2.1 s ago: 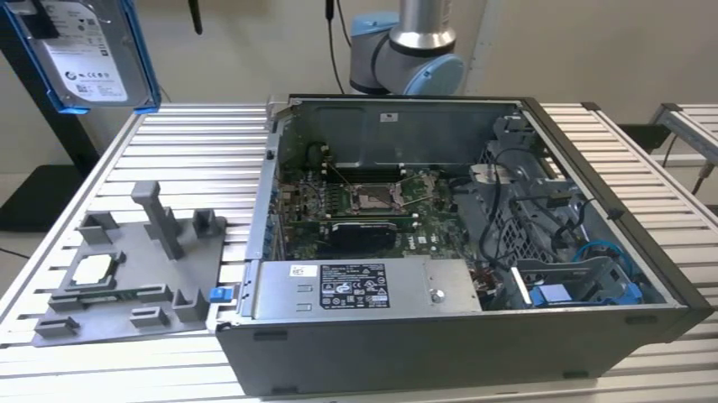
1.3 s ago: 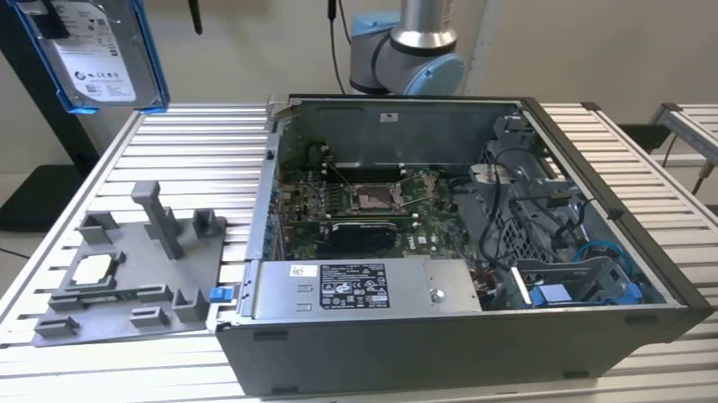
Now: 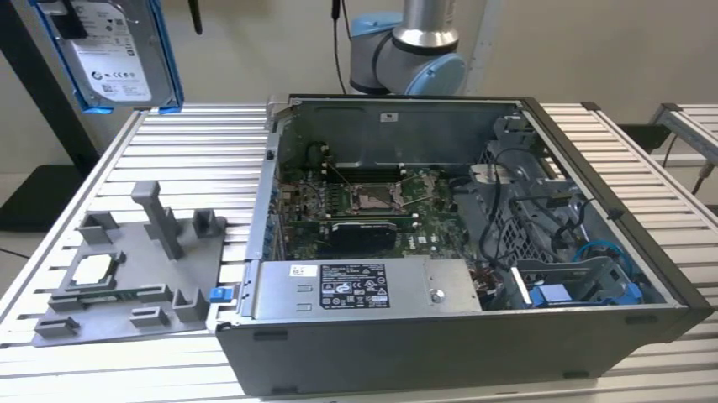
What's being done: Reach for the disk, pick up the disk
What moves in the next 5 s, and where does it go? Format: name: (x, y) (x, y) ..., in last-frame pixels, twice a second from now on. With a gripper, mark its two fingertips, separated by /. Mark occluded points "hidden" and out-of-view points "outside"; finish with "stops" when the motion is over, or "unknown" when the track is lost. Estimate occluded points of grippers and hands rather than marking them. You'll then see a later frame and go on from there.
hard disk in blue caddy: (109, 49) (116, 49) (123, 49) (130, 49) (138, 49) (146, 49) (153, 49) (161, 49) (168, 49) (175, 49) (182, 49)
gripper: (93, 52)/(93, 52) (100, 52)/(100, 52) (108, 52)/(108, 52) (116, 52)/(116, 52) (124, 52)/(124, 52) (132, 51)/(132, 51) (138, 51)/(138, 51) (147, 51)/(147, 51) (154, 51)/(154, 51) (160, 51)/(160, 51) (167, 51)/(167, 51)

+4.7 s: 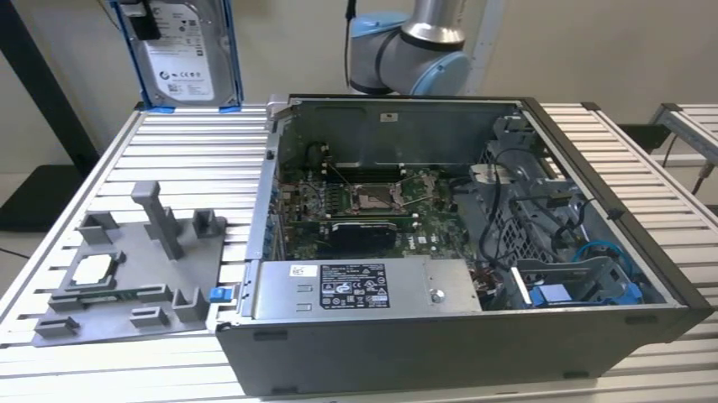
hard disk in blue caddy: (178, 49) (185, 49) (192, 49) (202, 49) (212, 49) (221, 49) (231, 49) (243, 49) (252, 49) (258, 49) (258, 49)
gripper: (163, 51)/(163, 51) (169, 51)/(169, 51) (176, 51)/(176, 51) (187, 51)/(187, 51) (197, 50)/(197, 50) (206, 50)/(206, 50) (214, 50)/(214, 50) (227, 50)/(227, 50) (241, 49)/(241, 49) stops

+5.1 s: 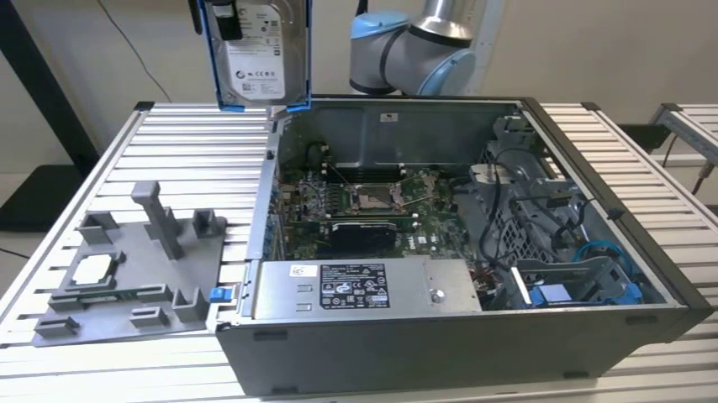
hard disk in blue caddy: (258, 49) (264, 49) (271, 49) (286, 49) (306, 49) (325, 49) (344, 49) (361, 49) (381, 49) (401, 49) (421, 49)
gripper: (241, 49)/(241, 49) (244, 49)/(244, 49) (254, 49)/(254, 49) (268, 49)/(268, 49) (288, 49)/(288, 49) (308, 48)/(308, 48) (327, 48)/(327, 48) (346, 48)/(346, 48) (365, 48)/(365, 48) (384, 47)/(384, 47) (403, 47)/(403, 47)

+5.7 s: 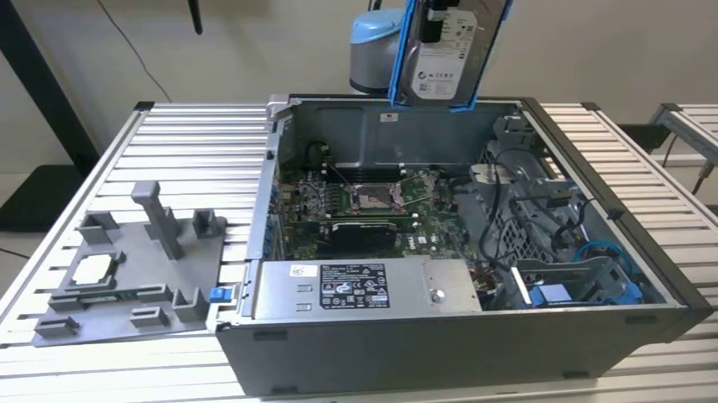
hard disk in blue caddy: (449, 49) (459, 49) (470, 49) (478, 48) (486, 45) (492, 39) (497, 30) (504, 26) (513, 26) (522, 26) (527, 26)
gripper: (429, 47)/(429, 47) (441, 47)/(441, 47) (447, 47)/(447, 47) (454, 47)/(454, 47) (461, 46)/(461, 46) (467, 37)/(467, 37) (473, 21)/(473, 21) (474, 21)/(474, 21) (490, 21)/(490, 21) (496, 21)/(496, 21) (502, 21)/(502, 21)

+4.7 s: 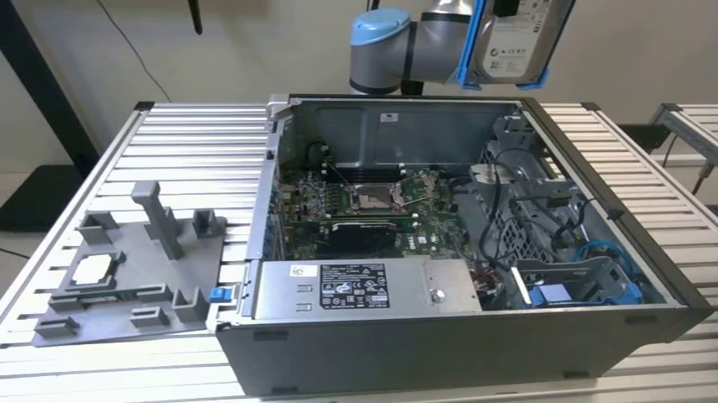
hard disk in blue caddy: (525, 26) (528, 26) (528, 26) (530, 27) (534, 31) (538, 36) (543, 42) (547, 48) (555, 55) (563, 63) (573, 71)
gripper: (500, 21)/(500, 21) (502, 21)/(502, 21) (502, 21)/(502, 21) (503, 22)/(503, 22) (506, 27)/(506, 27) (510, 31)/(510, 31) (514, 36)/(514, 36) (519, 43)/(519, 43) (526, 50)/(526, 50) (533, 59)/(533, 59) (543, 70)/(543, 70)

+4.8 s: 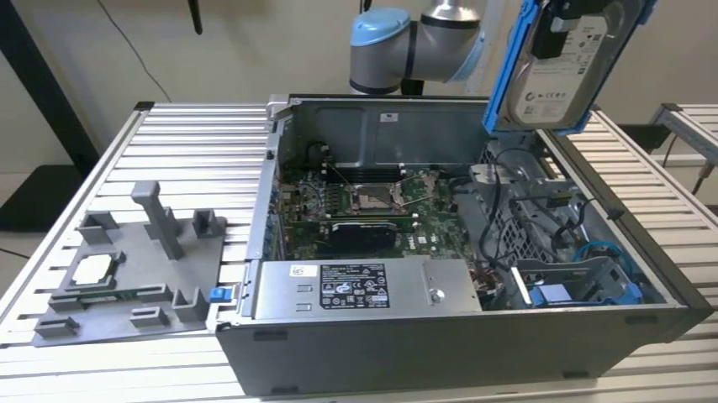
hard disk in blue caddy: (569, 67) (580, 77) (591, 87) (602, 97) (613, 107) (624, 121) (634, 135) (634, 146) (632, 156) (632, 166) (635, 171)
gripper: (539, 65)/(539, 65) (549, 78)/(549, 78) (559, 88)/(559, 88) (568, 98)/(568, 98) (577, 110)/(577, 110) (589, 125)/(589, 125) (597, 139)/(597, 139) (596, 148)/(596, 148) (593, 158)/(593, 158) (591, 168)/(591, 168) (604, 177)/(604, 177)

